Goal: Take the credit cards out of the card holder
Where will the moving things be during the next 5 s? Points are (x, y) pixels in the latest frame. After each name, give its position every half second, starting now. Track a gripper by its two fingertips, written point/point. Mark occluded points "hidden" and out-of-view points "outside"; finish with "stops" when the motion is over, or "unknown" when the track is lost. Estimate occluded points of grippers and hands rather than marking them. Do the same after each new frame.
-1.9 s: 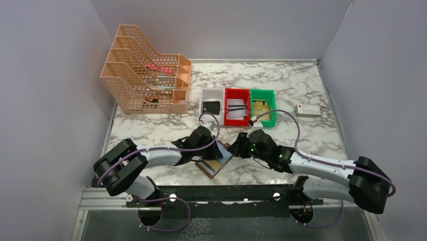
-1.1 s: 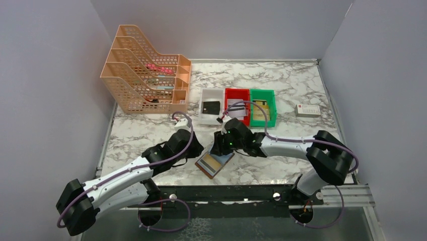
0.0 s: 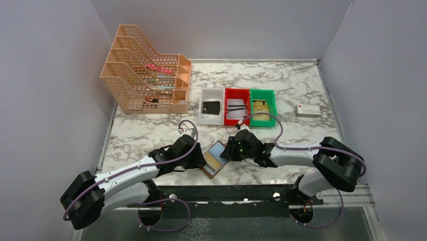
brown card holder with blue sleeves: (216, 159) (216, 159) (217, 158) (219, 158) (221, 158) (223, 158) stops
gold credit card with dark stripe: (211, 163) (211, 163) (213, 161) (215, 160) (216, 159) (217, 158) (218, 159) stops
robot's left gripper: (199, 163)/(206, 163) (199, 167)/(205, 166) (203, 161)/(207, 160) (205, 158)/(209, 158) (206, 156)/(213, 156) (209, 160)/(213, 160) (209, 160)/(212, 160) (209, 161)/(212, 161) (210, 161)/(211, 161) (208, 160)/(211, 160) (213, 159)/(217, 159)

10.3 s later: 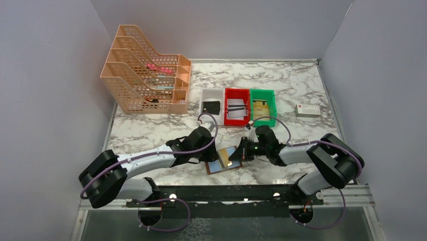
gold credit card with dark stripe: (224, 158) (224, 158) (224, 158) (226, 155) (229, 152) (233, 144) (247, 123) (255, 114) hidden hidden hidden
robot's left gripper: (215, 157)/(218, 157) (218, 162)/(219, 162) (218, 162)/(219, 162) (216, 163)/(217, 163) (212, 161)/(215, 161) (197, 150)/(210, 151) (172, 133)/(192, 132) stops
robot's right gripper: (230, 158)/(230, 158) (228, 159)/(229, 159) (224, 157)/(225, 157) (228, 154)/(228, 154) (232, 150)/(232, 150) (234, 144)/(234, 144) (250, 123)/(250, 123) (260, 110)/(260, 110) (260, 108)/(260, 108) (257, 112)/(257, 112) (252, 113)/(252, 113)

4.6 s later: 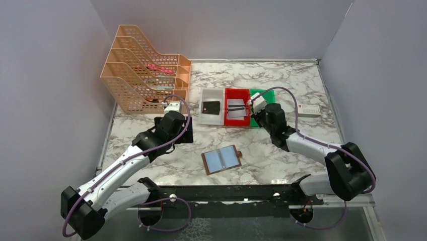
robot's left gripper: (170, 133)/(190, 133) (170, 133)/(190, 134) (170, 133)/(190, 134) (170, 133)/(190, 134) (170, 133)/(191, 134) (170, 134)/(191, 135) (170, 134)/(191, 135) (168, 132)/(189, 133) (162, 130)/(183, 128) (159, 130)/(179, 127) (157, 131)/(178, 127)
robot's right gripper: (256, 112)/(256, 112) (253, 112)/(253, 112) (259, 109)/(259, 109) (255, 103)/(255, 103) (254, 107)/(254, 107) (254, 114)/(255, 110) (251, 98)/(255, 93) (230, 138)/(237, 135) (217, 156)/(228, 150) (207, 162)/(220, 156) (205, 163)/(218, 156)

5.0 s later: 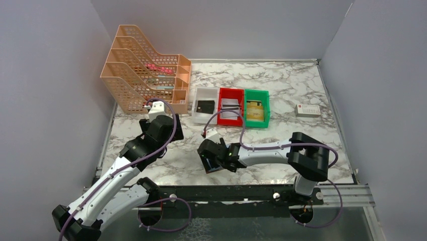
robot's left gripper: (157, 131)/(178, 127) (158, 131)/(179, 128) (159, 131)/(179, 128) (159, 132)/(180, 129) (160, 132)/(181, 129) (160, 132)/(181, 130) (161, 132)/(181, 130) (161, 133)/(182, 131) (161, 133)/(182, 131) (158, 128)/(179, 126) (143, 111)/(165, 105)
robot's right gripper: (206, 163)/(218, 156) (210, 159)/(217, 156) (207, 162)/(217, 157) (214, 157)/(230, 152) (218, 158)/(234, 153) (219, 157)/(231, 153) (217, 153)/(233, 149) (232, 138)/(248, 136) (235, 134)/(252, 132) (244, 114)/(264, 111) (264, 97)/(284, 98)

